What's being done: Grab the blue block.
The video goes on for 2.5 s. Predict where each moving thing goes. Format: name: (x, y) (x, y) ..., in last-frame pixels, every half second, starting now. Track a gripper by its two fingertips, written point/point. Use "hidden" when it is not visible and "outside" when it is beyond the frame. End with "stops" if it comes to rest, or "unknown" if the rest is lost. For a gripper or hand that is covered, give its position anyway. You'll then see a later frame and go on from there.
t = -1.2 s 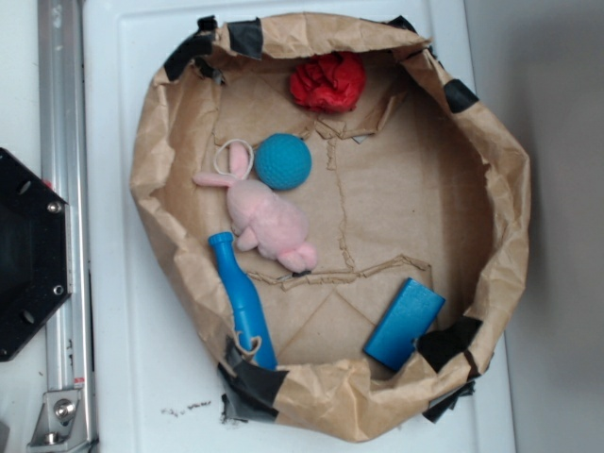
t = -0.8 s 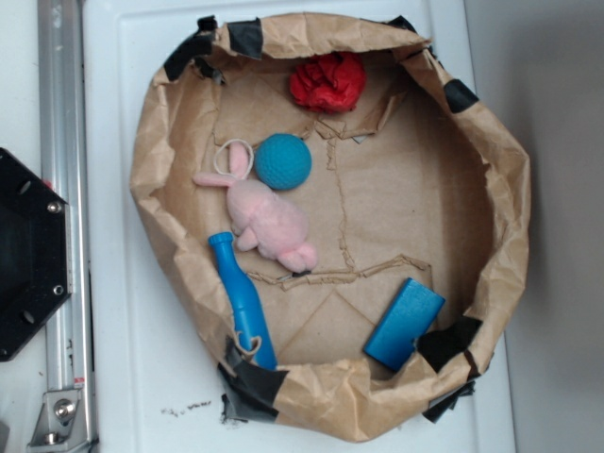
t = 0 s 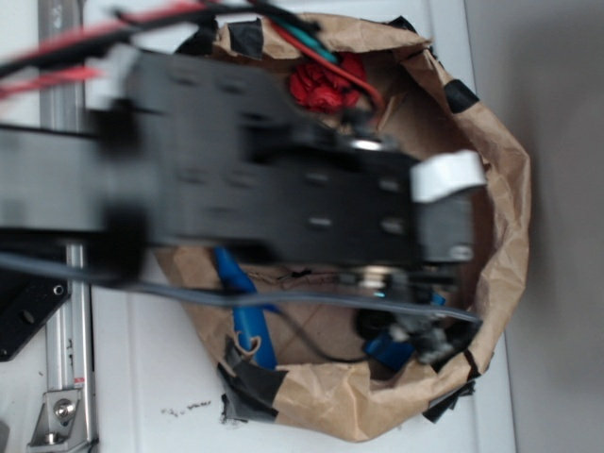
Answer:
brown paper bag with black tape: (330, 225) (334, 223) (330, 223) (327, 223) (344, 225) (361, 226)
blue dimpled ball: hidden (283, 161) (283, 161) (283, 161) (298, 165) (312, 168)
black robot gripper: (368, 175)/(373, 278) (422, 211)/(412, 304) (408, 251)/(395, 337) (394, 283)/(381, 363) (434, 295)/(421, 363) (477, 307)/(462, 363)

